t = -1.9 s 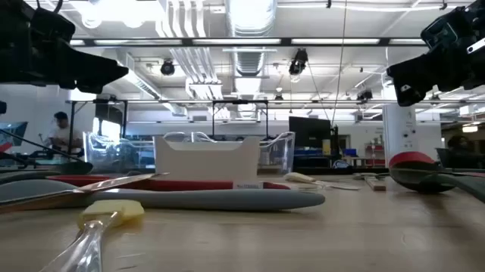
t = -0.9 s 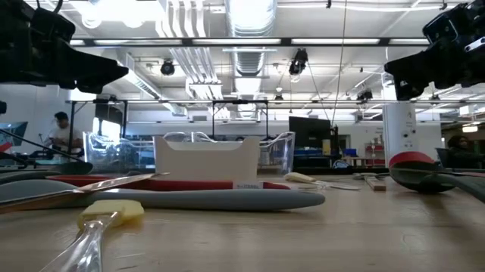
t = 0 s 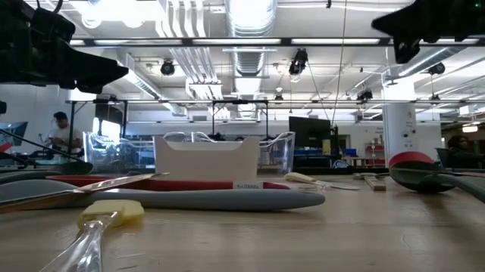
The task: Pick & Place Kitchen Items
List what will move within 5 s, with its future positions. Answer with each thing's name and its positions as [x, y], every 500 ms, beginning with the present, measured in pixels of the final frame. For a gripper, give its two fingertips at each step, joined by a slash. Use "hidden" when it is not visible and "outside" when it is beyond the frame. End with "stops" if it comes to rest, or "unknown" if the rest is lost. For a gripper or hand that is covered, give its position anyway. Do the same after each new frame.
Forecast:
metal table knife: [388, 179] [388, 179] [388, 179] [388, 179] [388, 179] [388, 179] [387, 176] [367, 132] [293, 72] [286, 71] [275, 67]
robot's right gripper: [371, 26]/[371, 27] [383, 75]/[382, 78] [394, 112]/[391, 114] [401, 136]/[399, 136] [399, 159]/[396, 158] [411, 178]/[407, 177] [409, 184]/[408, 183] [379, 137]/[378, 137] [304, 80]/[304, 81] [280, 84]/[281, 85] [289, 73]/[290, 74]

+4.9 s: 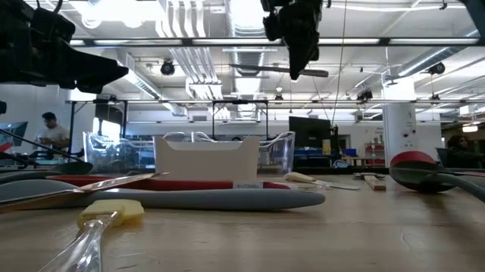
metal table knife: [280, 70] [261, 58] [242, 45] [224, 32] [220, 29] [236, 55] [229, 113] [227, 121] [219, 103] [208, 50] [233, 65]
robot's left gripper: [130, 83]/[119, 78] [130, 83]/[119, 77] [131, 78]/[120, 71] [131, 75]/[123, 57] [132, 40]/[127, 25] [125, 38]/[121, 23] [126, 39]/[125, 28] [126, 40]/[125, 30] [128, 47]/[127, 37] [152, 49]/[152, 39] [170, 52]/[169, 47]
robot's right gripper: [293, 76]/[293, 78] [274, 76]/[274, 77] [259, 52]/[260, 53] [232, 44]/[232, 46] [224, 35]/[224, 38] [243, 66]/[243, 67] [235, 116]/[237, 118] [235, 125]/[237, 127] [232, 114]/[233, 115] [213, 57]/[214, 58] [246, 73]/[247, 74]

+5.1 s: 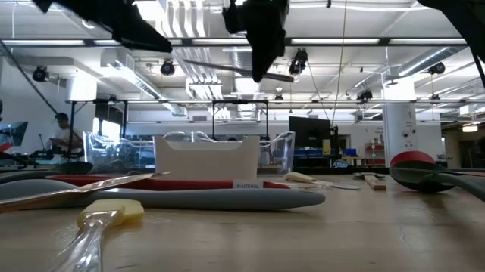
metal table knife: [240, 71] [252, 75] [258, 46] [249, 43] [245, 41] [247, 42] [231, 46] [219, 57] [213, 94] [213, 122] [215, 133]
robot's left gripper: [173, 50]/[171, 46] [193, 68]/[192, 69] [212, 35]/[218, 21] [230, 38]/[235, 23] [245, 41]/[251, 28] [247, 38]/[248, 37] [240, 44]/[241, 43] [217, 58]/[217, 58] [207, 105]/[206, 105] [209, 136]/[208, 136] [208, 152]/[206, 152]
robot's right gripper: [256, 80]/[257, 81] [270, 84]/[270, 84] [263, 56]/[264, 55] [248, 51]/[250, 51] [247, 49]/[249, 49] [249, 50]/[251, 50] [258, 45]/[264, 43] [310, 46]/[319, 44] [330, 60]/[339, 57] [340, 59]/[350, 57] [339, 61]/[349, 59]

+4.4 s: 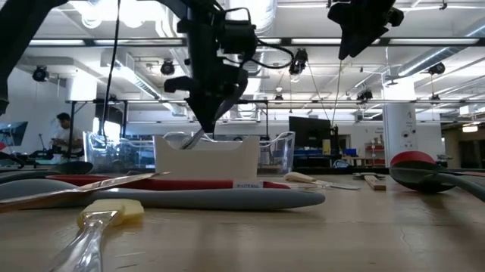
metal table knife: [212, 120] [214, 130] [216, 141] [218, 151] stops
red silicone spoon with metal neck: [461, 168] [461, 168] [461, 168] [461, 168] [461, 168] [461, 168] [461, 168] [461, 168] [461, 168] [471, 168] [462, 162]
robot's left gripper: [208, 131]/[207, 131] [208, 150]/[206, 150] [205, 161]/[204, 161] [207, 161]/[202, 163] [193, 135]/[185, 138] [175, 83]/[170, 84] [173, 63]/[173, 62] [175, 65]/[177, 67] [177, 62]/[178, 65] stops
robot's right gripper: [340, 60]/[350, 57] [339, 61]/[349, 59] [339, 61]/[349, 59] [338, 61]/[348, 59] [337, 61]/[348, 60] [338, 62]/[348, 61] [377, 78]/[389, 77] [448, 101]/[469, 100] [462, 145]/outside [470, 186]/outside [477, 191]/outside

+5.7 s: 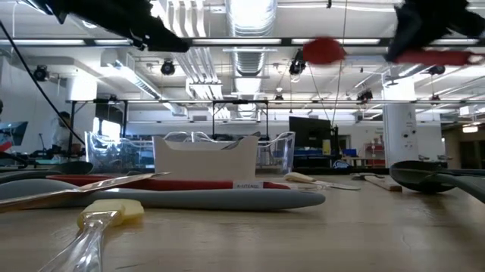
red silicone spoon with metal neck: [388, 54] [337, 0] [311, 28] [299, 72] [286, 58] [280, 67] [271, 71] [263, 67] [257, 60] [252, 52] [221, 59]
robot's left gripper: [187, 49]/[189, 47] [221, 14]/[221, 5] [217, 32]/[216, 33] [210, 37]/[207, 40] [212, 36]/[209, 36] [217, 25]/[215, 26] [240, 55]/[235, 58] [245, 60]/[239, 60] [242, 71]/[238, 72] [238, 72]/[237, 72] [212, 76]/[211, 76]
robot's right gripper: [388, 60]/[391, 62] outside [324, 35]/[325, 37] [322, 77]/[323, 78] [308, 66]/[308, 67] [305, 71]/[306, 72] [298, 77]/[298, 78] [291, 72]/[291, 73] [276, 57]/[277, 58] [277, 54]/[278, 55] [310, 31]/[315, 35]

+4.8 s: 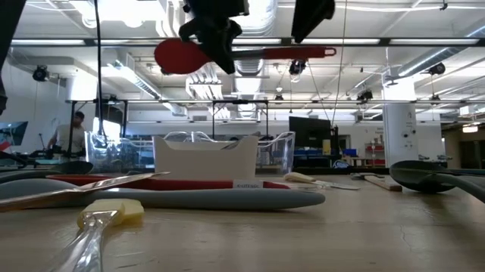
red silicone spoon with metal neck: [241, 54] [192, 66] [173, 94] [169, 102] [165, 110] [167, 109] [152, 127] [151, 139] [151, 144] stops
robot's left gripper: [229, 72]/[227, 73] [193, 79]/[193, 79] [173, 105]/[174, 105] [159, 116]/[160, 117] [168, 118]/[169, 119] [160, 119]/[161, 121] [148, 129]/[148, 131] [150, 143]/[150, 146] [150, 143]/[150, 149] [151, 135]/[152, 144] [152, 127]/[153, 134]
robot's right gripper: [295, 37]/[298, 42] [335, 40]/[342, 42] [340, 55]/[347, 57] [342, 64]/[349, 67] [337, 64]/[344, 67] stops

